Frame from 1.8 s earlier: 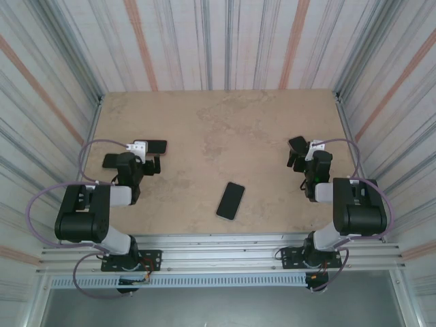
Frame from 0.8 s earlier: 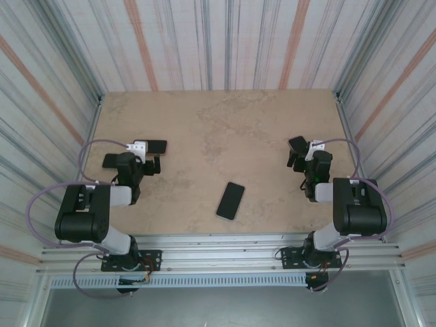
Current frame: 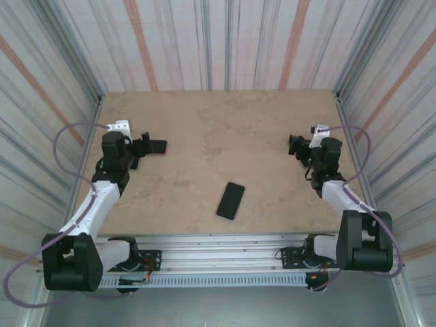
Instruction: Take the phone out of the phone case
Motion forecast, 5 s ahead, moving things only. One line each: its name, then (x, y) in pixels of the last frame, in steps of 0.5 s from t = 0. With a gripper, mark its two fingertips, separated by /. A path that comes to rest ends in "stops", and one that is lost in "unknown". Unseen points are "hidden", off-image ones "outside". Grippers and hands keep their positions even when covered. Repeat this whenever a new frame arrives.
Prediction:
robot's left gripper: (123, 138)/(147, 134) (115, 167)/(133, 149) (113, 170)/(124, 149) (116, 169)/(124, 150) (118, 170)/(125, 152) (119, 169)/(125, 155) (118, 169)/(125, 155) (116, 162)/(123, 148) (120, 173)/(129, 155) (121, 176)/(129, 158) (122, 174)/(128, 159)
robot's right gripper: (291, 137)/(313, 138) (263, 137)/(283, 133) (231, 142)/(248, 133) (223, 140)/(240, 131) (222, 140)/(238, 132) (222, 140)/(239, 132) (222, 138)/(239, 132) (218, 135)/(234, 131) (217, 138)/(233, 134) stops

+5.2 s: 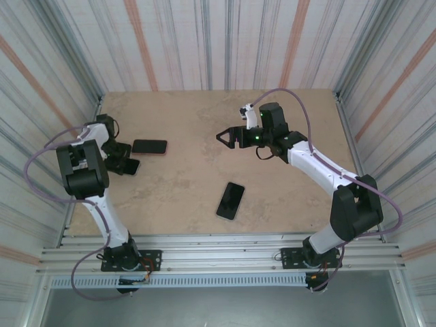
black smartphone: (122, 164) (120, 156) (150, 146) (170, 139) (175, 135) (183, 126) (193, 115) (202, 105) (203, 102) (204, 94) (205, 90)
clear phone case with white ring: (122, 164) (120, 156) (150, 146) (170, 139) (175, 135) (183, 126) (193, 115) (202, 105) (203, 102) (204, 95) (205, 91)
robot's left gripper: (121, 174)/(128, 159) (119, 166)/(126, 150) (146, 155)/(156, 139) (168, 148)/(180, 133) (173, 142)/(185, 127) (172, 135)/(189, 117) (181, 111)/(189, 97) (194, 98)/(197, 90) (200, 95)/(201, 93) (200, 88)/(200, 86) (200, 83)/(200, 81)
robot's right gripper: (217, 138)/(233, 135) (215, 136)/(230, 135) (195, 142)/(209, 143) (184, 146)/(193, 148) (183, 140)/(185, 141) (188, 136)/(189, 137) (201, 125)/(202, 126) (206, 116)/(206, 117) (206, 112)/(206, 114) stops

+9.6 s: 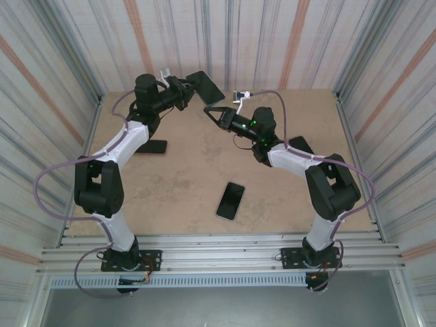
black smartphone: (205, 89) (205, 83) (204, 81) (202, 90) (205, 101) (206, 103) (207, 103) (209, 103) (208, 98) (204, 93) (205, 93)
clear phone case with white ring: (205, 89) (205, 84) (204, 81) (202, 90) (205, 101) (206, 103) (207, 103) (209, 103) (208, 98) (204, 93) (205, 93)
robot's left gripper: (199, 83)/(199, 81) (199, 77)/(199, 75) (197, 72)/(198, 71) (198, 81)/(199, 82) (203, 92)/(203, 94) (204, 94)/(204, 95) (206, 94)/(206, 96) (206, 90)/(206, 91) (206, 88)/(206, 88) (202, 82)/(202, 83) (203, 82)/(203, 83)
robot's right gripper: (206, 110)/(206, 110) (208, 105)/(209, 107) (216, 113)/(220, 114) (222, 118)/(226, 111) (216, 128)/(218, 122) (216, 130)/(216, 127) (215, 131)/(215, 130) (216, 124)/(217, 122) (218, 122)/(219, 117) (216, 125)/(218, 118) (214, 122)/(214, 119)

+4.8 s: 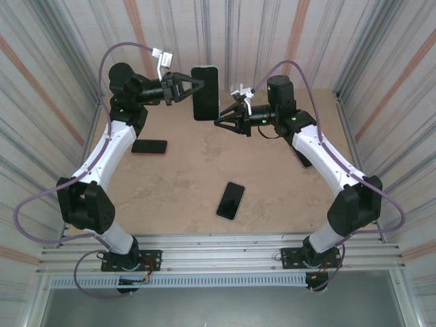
robot's left gripper: (203, 82)/(203, 83) (203, 82)/(203, 83) (203, 82)/(203, 83) (204, 82)/(203, 83) (204, 81)/(204, 82) (203, 78)/(203, 78) (203, 75)/(202, 76) (202, 73)/(202, 74) (214, 90)/(214, 90) (196, 77)/(196, 76) (196, 76)/(196, 74)
robot's right gripper: (215, 124)/(215, 119) (214, 122)/(214, 120) (215, 125)/(215, 122) (215, 123)/(215, 121) (215, 121)/(216, 119) (215, 118)/(215, 116) (213, 116)/(213, 114) (213, 114)/(213, 112) (218, 101)/(220, 98) (223, 110)/(227, 104) (219, 109)/(222, 106)

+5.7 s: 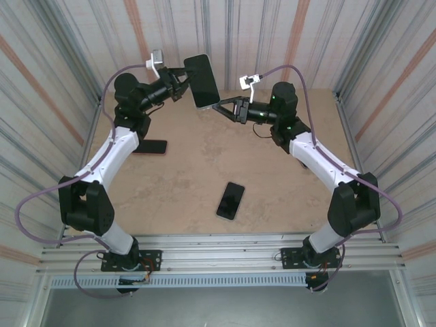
black smartphone: (202, 82) (207, 89) (208, 93) (218, 85) (218, 85) (217, 85) (216, 85) (215, 88) (212, 91) (199, 100) (183, 127)
clear phone case with white ring: (202, 82) (207, 89) (208, 94) (218, 85) (218, 85) (217, 86) (217, 87) (216, 90) (217, 94) (221, 100) (219, 107)
robot's left gripper: (197, 72)/(197, 70) (203, 79)/(202, 77) (205, 88)/(204, 77) (204, 113)/(205, 98) (212, 112)/(211, 99) (214, 106)/(213, 96) (212, 106)/(211, 96) (213, 104)/(212, 98) (211, 99)/(210, 97) (195, 105)/(195, 103) (182, 136)/(182, 134)
robot's right gripper: (213, 106)/(216, 105) (212, 102)/(213, 103) (213, 104)/(214, 105) (223, 94)/(224, 95) (220, 95)/(221, 96) (219, 96)/(219, 97) (217, 97)/(218, 98) (215, 101)/(215, 102) (217, 107)/(217, 108) (221, 111)/(222, 112) (217, 121)/(218, 123)

